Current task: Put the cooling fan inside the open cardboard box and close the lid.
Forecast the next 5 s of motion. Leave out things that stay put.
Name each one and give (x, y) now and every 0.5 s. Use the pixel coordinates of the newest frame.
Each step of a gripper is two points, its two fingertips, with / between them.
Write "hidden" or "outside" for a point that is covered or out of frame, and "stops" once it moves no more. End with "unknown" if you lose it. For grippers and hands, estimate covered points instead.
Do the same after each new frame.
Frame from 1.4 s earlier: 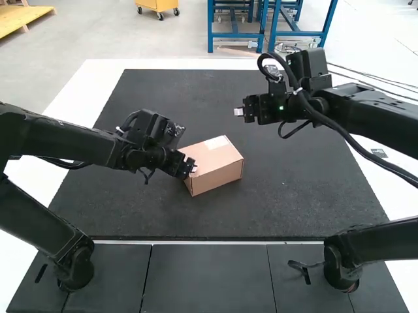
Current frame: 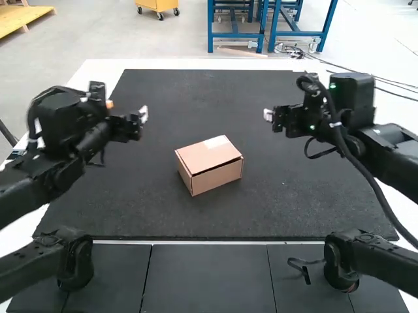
left gripper: (111, 102)/(146, 106) (54, 85)/(106, 102) (53, 91)/(105, 104) (80, 114)/(120, 120) (84, 125)/(122, 131) (89, 135)/(125, 141) (91, 140)/(126, 145) stops
right gripper: (265, 110)/(297, 106) (291, 105)/(325, 105) (300, 125)/(334, 125) (295, 136)/(329, 132) (300, 138)/(334, 135) (304, 140)/(338, 138) (308, 141)/(342, 142) (313, 143)/(347, 146) (315, 144)/(349, 148) (314, 144)/(348, 148) (311, 145)/(344, 148)

